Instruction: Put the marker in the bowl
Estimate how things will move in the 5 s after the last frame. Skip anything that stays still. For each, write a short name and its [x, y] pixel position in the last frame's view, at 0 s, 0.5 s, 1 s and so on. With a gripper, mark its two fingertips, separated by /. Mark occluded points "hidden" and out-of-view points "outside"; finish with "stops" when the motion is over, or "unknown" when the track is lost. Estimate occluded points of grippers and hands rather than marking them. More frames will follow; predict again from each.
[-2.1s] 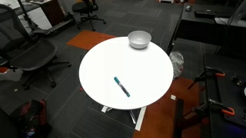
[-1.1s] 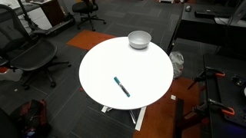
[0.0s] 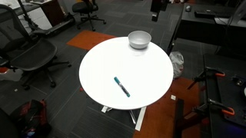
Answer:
gripper: [162, 11]/[154, 20] [153, 26]/[143, 36] [144, 42]/[133, 51] [138, 53]/[126, 62] [138, 53]/[126, 62] [138, 59]/[126, 68] [134, 62]/[122, 71] [132, 68]/[118, 77] [128, 69]/[115, 78] [127, 72]/[115, 81] [125, 75]/[113, 83]

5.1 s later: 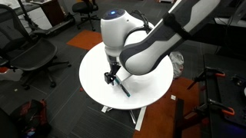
teal marker: [122, 87] [122, 87] [122, 87] [122, 76] [122, 65] [123, 54] [131, 39] [140, 25] [144, 18] [141, 24] [139, 30]
gripper: [125, 75]/[113, 84] [124, 79]/[114, 86] [120, 82]/[117, 84] [120, 79]/[117, 81] [118, 68]/[115, 70] [119, 48]/[117, 50] [129, 25]/[126, 27] [139, 15]/[136, 16] [142, 14]/[139, 15] [138, 20]/[136, 21] [137, 26]/[135, 27]

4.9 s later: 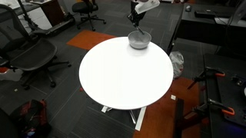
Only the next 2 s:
teal marker: [139, 29] [139, 34] [138, 41] stops
gripper: [137, 25]/[135, 26] [137, 30]/[135, 30] [139, 30]/[133, 33] [136, 27]/[126, 31] [138, 22]/[127, 27]

